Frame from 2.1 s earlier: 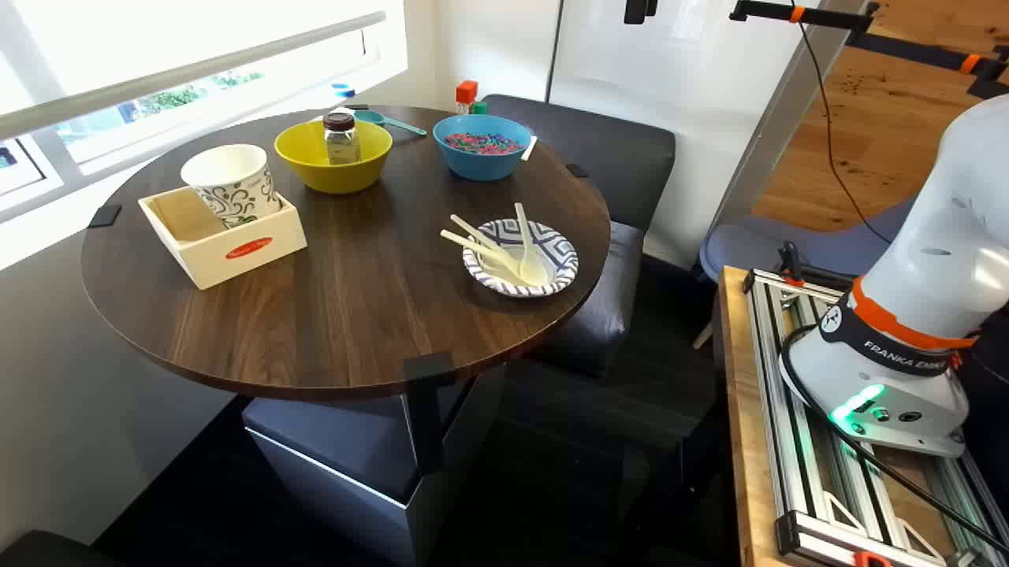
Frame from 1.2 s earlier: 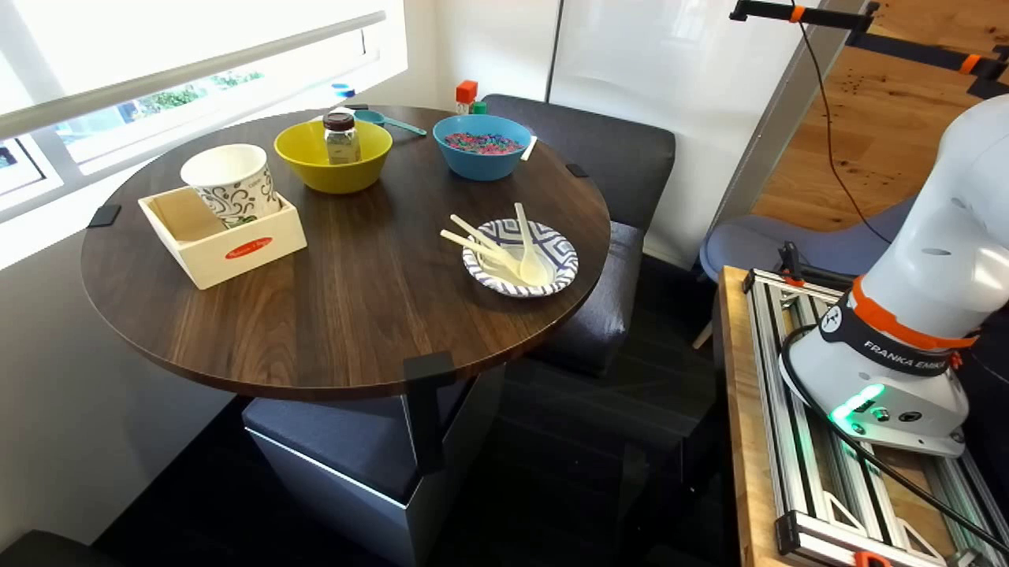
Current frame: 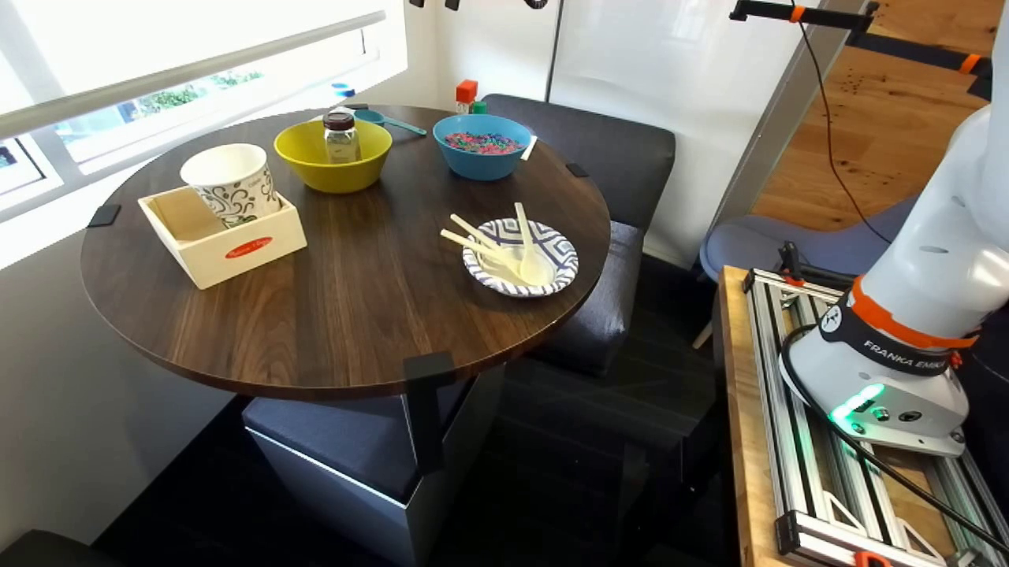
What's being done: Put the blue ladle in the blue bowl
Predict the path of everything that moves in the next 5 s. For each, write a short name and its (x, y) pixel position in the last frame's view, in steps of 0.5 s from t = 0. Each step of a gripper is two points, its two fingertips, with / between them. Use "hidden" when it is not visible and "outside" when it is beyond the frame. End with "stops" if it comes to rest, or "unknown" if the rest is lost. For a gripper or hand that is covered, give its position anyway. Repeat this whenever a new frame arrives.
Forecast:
blue ladle: (386, 123) (386, 123) (386, 123) (386, 123) (386, 123) (386, 123) (386, 123) (386, 123) (385, 118) (383, 91) (389, 42)
gripper: (451, 9)/(419, 7) (450, 43)/(420, 45) (445, 50)/(422, 62) (424, 87)/(408, 107) (421, 101)/(406, 122) (411, 89)/(395, 110) (410, 103)/(395, 126) (413, 118)/(402, 135) (412, 134)/(409, 137) (406, 108)/(404, 110) (412, 56)/(411, 58)

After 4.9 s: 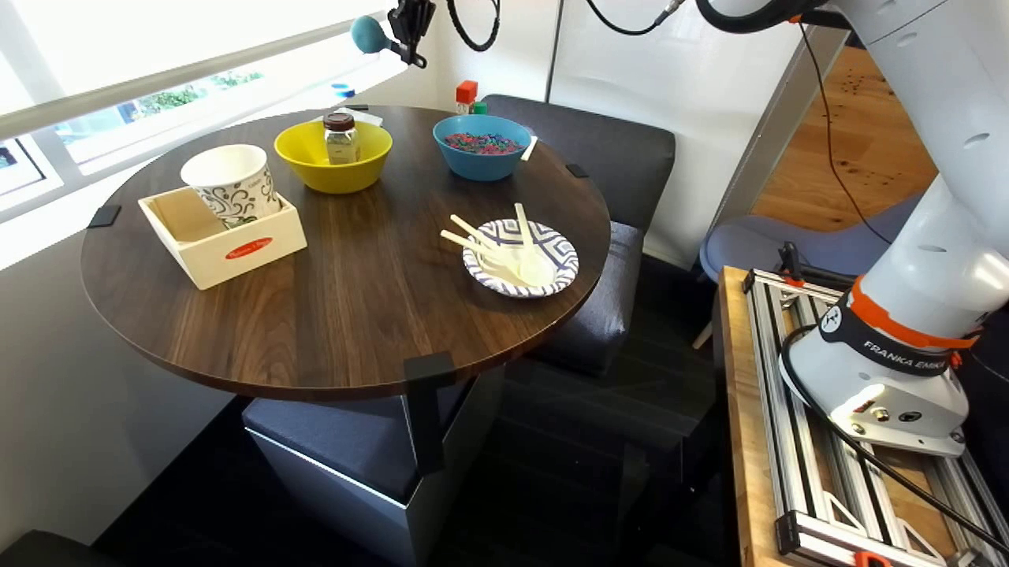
blue ladle: (385, 43) (420, 39) (456, 61) (478, 59) (511, 62) (556, 67) (559, 62) (528, 60) (518, 91) (516, 114) (517, 124)
gripper: (409, 61)/(407, 62) (445, 57)/(443, 58) (481, 79)/(479, 79) (502, 75)/(499, 75) (536, 71)/(535, 73) (584, 71)/(585, 73) (584, 65)/(585, 68) (552, 57)/(553, 61) (537, 82)/(538, 86) (535, 108)/(536, 111) (528, 97)/(536, 116)

